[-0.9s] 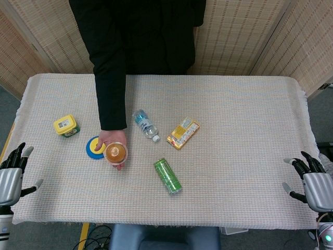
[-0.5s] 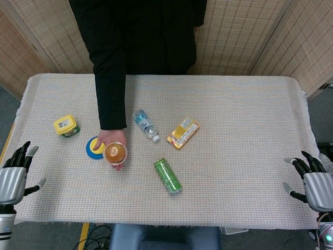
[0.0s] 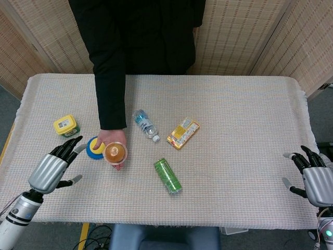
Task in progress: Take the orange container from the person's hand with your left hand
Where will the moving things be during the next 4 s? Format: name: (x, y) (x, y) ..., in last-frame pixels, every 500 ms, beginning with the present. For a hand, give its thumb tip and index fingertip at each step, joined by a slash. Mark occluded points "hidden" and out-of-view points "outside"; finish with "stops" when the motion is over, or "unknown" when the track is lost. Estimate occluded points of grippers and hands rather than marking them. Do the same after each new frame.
orange jelly cup: (115, 153) (116, 153) (117, 152) (115, 149) (115, 150) (111, 162) (102, 174) (99, 179) (98, 179)
left robot hand: (81, 176)/(86, 145) (114, 169)/(129, 144) (118, 162)/(128, 140) (116, 160)/(126, 141) (116, 160)/(126, 142) (112, 171)/(121, 154) (103, 183)/(113, 167) (100, 188)/(110, 173) (91, 185)/(99, 167)
person's hand: (94, 149)/(114, 167) (95, 148)/(114, 166) (96, 146)/(116, 166) (95, 144)/(114, 163) (95, 145)/(115, 163) (95, 146)/(117, 163) stops

